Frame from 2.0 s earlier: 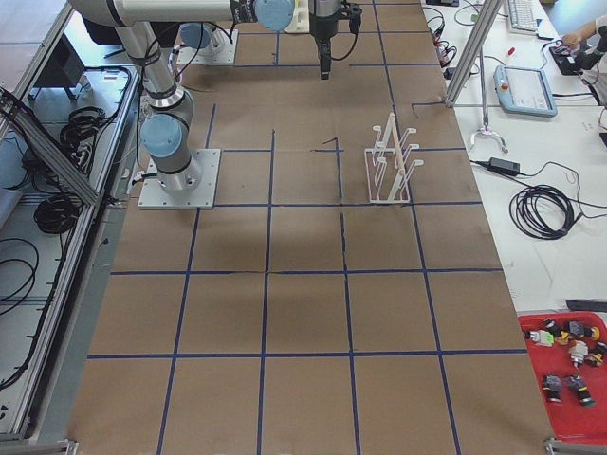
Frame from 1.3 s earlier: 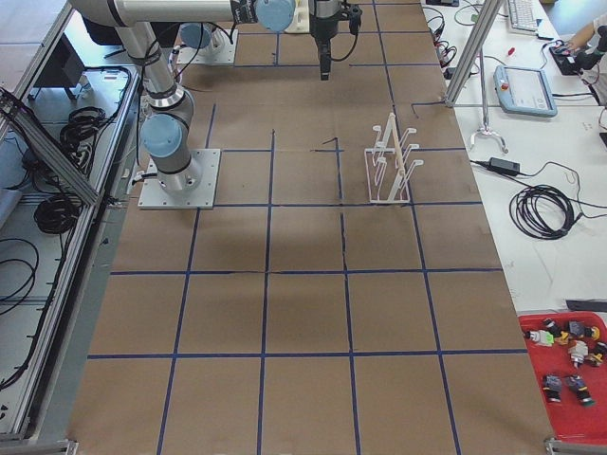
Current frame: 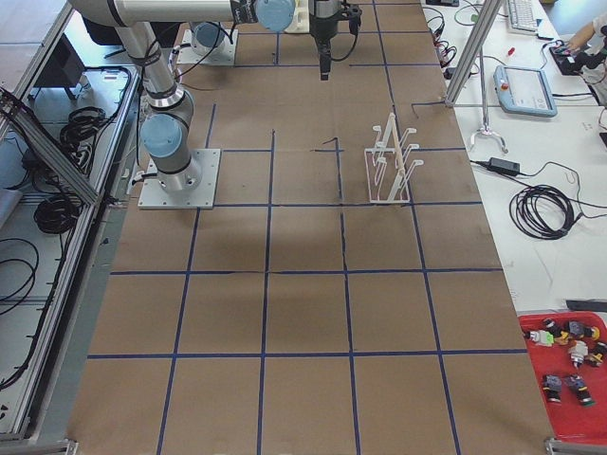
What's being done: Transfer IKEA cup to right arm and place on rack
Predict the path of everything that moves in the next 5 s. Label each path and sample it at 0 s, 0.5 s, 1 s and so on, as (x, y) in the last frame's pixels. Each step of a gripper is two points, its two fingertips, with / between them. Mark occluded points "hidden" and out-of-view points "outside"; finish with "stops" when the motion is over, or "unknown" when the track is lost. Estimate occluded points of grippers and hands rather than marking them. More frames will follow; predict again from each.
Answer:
robot's left gripper: outside outside outside/(323, 10) (318, 13)/(319, 24) (319, 14)/(320, 25) (320, 19)/(320, 24) (323, 13)/(323, 14) outside outside outside outside
robot's right gripper: (323, 60)/(324, 79) (323, 60)/(324, 79) (324, 62)/(325, 81) (337, 60)/(338, 81) (343, 57)/(344, 80) (347, 51)/(347, 76) (348, 43)/(347, 70) (341, 37)/(337, 66) (331, 29)/(326, 57) stops

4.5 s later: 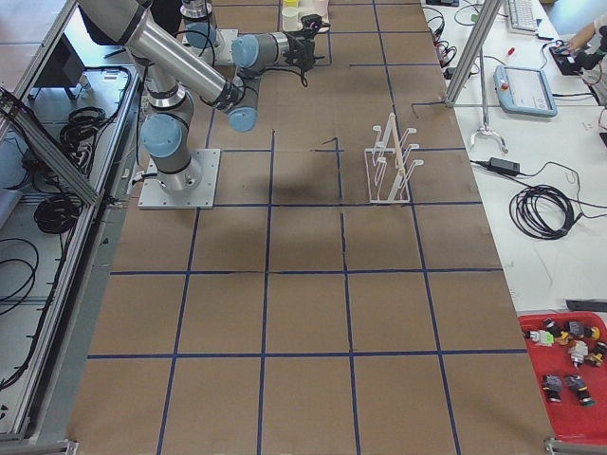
light blue cup: hidden (364, 1) (353, 9) (340, 18) stops
robot's left gripper: outside outside (346, 10)/(346, 10) (332, 19)/(332, 19) (326, 22)/(326, 22) stops
robot's right gripper: (330, 27)/(324, 55) (330, 28)/(324, 55) (332, 32)/(322, 57) (333, 33)/(321, 56) (335, 27)/(324, 50) (332, 21)/(321, 44) (336, 18)/(324, 41) (344, 16)/(332, 39) (348, 16)/(336, 39) (348, 16)/(336, 38) (347, 18)/(338, 35)

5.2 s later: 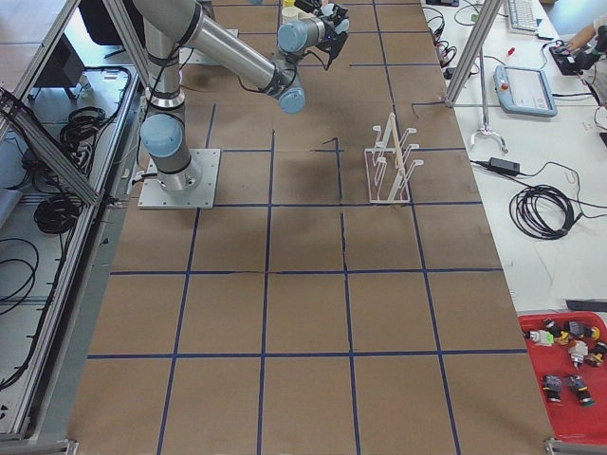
light blue cup: (337, 21) (339, 19) (342, 17) (359, 30) (384, 52) (409, 73) (416, 90) (417, 105) (418, 120) (414, 124) (410, 138)
robot's left gripper: (326, 20)/(326, 20) (330, 19)/(323, 20) (335, 8)/(325, 10) outside outside/(347, 0) outside/(331, 5) outside outside outside outside outside
robot's right gripper: (347, 18)/(338, 34) (347, 17)/(339, 33) (352, 15)/(344, 31) (375, 25)/(367, 42) (399, 51)/(394, 70) (417, 67)/(418, 86) (436, 75)/(440, 92) (437, 99)/(439, 115) (428, 111)/(430, 126) (422, 114)/(423, 129) (420, 108)/(422, 128)

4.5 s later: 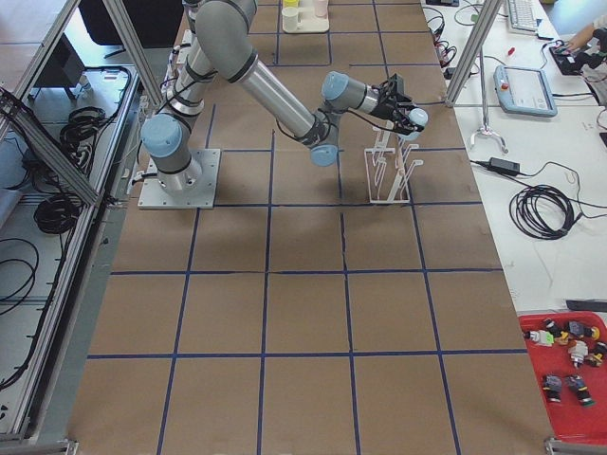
light blue cup: (414, 124) (409, 138) stops
white cup: (290, 19) (290, 19) (290, 19) (290, 19) hidden hidden hidden hidden hidden hidden (367, 3)
robot's left gripper: outside outside outside/(289, 8) (290, 11)/(291, 21) (290, 15)/(290, 25) (290, 20)/(290, 24) (296, 14)/(296, 14) outside outside outside outside
robot's right gripper: (422, 114)/(423, 129) (420, 108)/(422, 128) (420, 104)/(422, 126) (421, 86)/(424, 108) (410, 49)/(415, 70) (386, 32)/(391, 56) (369, 24)/(370, 54) (356, 19)/(353, 50) (355, 16)/(350, 46) stops

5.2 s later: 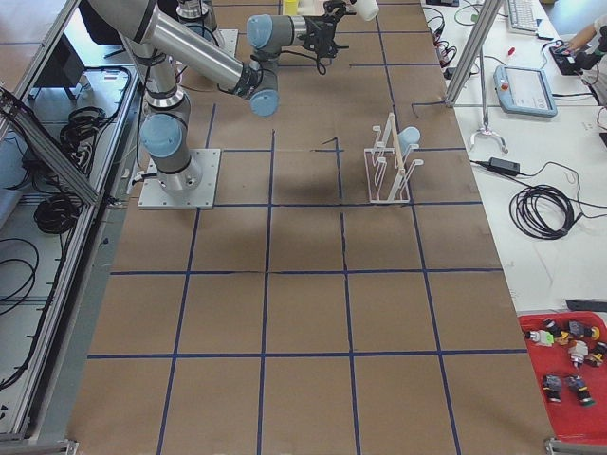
white cup: (365, 6) (356, 13) (349, 15) stops
robot's left gripper: (357, 5)/(356, 5) (347, 17)/(347, 18) (341, 18)/(340, 19) stops
robot's right gripper: (355, 16)/(348, 45) (351, 15)/(342, 43) (345, 23)/(334, 48) (345, 27)/(331, 50) (345, 21)/(331, 44) (348, 19)/(334, 41) (354, 14)/(340, 37) (359, 12)/(345, 35) (361, 10)/(347, 32) stops

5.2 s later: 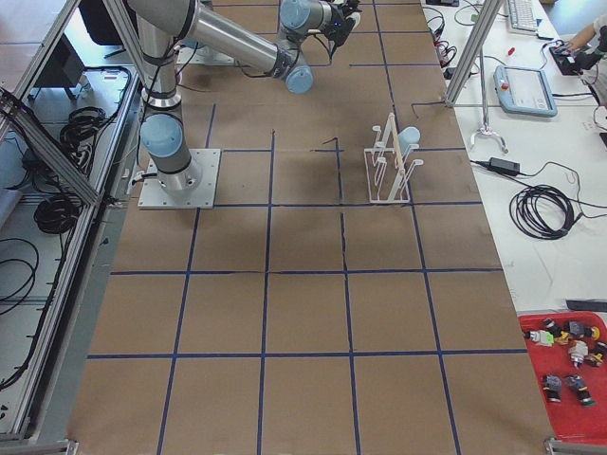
white cup: (347, 16) (359, 18) (371, 21) (388, 49) (405, 78) (421, 107) (425, 126) (429, 144) (427, 155) (421, 162) (416, 168)
robot's left gripper: (341, 15)/(335, 18) (347, 6)/(331, 12) outside outside outside/(339, 1) outside stops
robot's right gripper: (360, 12)/(350, 29) (363, 12)/(353, 28) (381, 16)/(372, 34) (403, 36)/(397, 56) (419, 59)/(417, 79) (433, 96)/(434, 113) (444, 119)/(446, 135) (444, 135)/(447, 152) (439, 143)/(442, 159) (435, 146)/(437, 162) (433, 138)/(436, 160)

